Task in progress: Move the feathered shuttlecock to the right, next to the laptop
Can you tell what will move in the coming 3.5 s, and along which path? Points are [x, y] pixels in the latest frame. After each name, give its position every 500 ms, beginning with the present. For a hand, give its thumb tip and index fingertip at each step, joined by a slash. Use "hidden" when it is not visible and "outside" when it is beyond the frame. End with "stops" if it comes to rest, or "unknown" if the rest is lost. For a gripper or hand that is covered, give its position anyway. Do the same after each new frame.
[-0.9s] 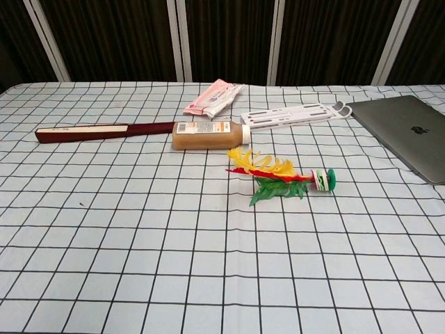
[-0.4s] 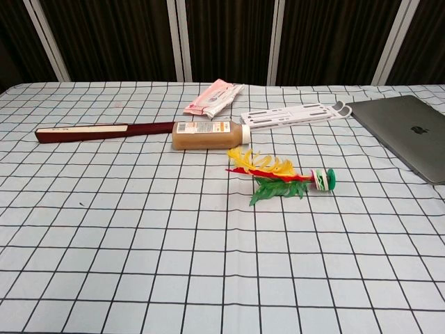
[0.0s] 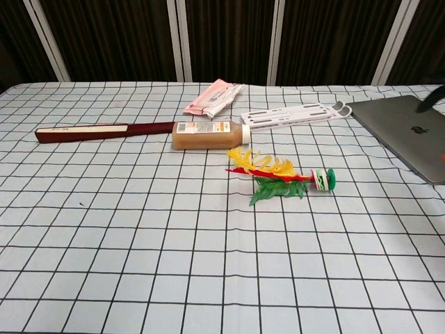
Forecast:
colorful feathered shuttlecock: [280, 177] [280, 177] [280, 177] [280, 178] [280, 175] [289, 160] [327, 140] [365, 132]
five-fingered robot hand: [442, 158]/[419, 111] [304, 174]/[296, 151] [261, 181]/[258, 166] [241, 178]/[241, 168] [237, 167]/[236, 164] [258, 135]/[258, 131] [330, 100]/[329, 90] [399, 91]/[396, 51]

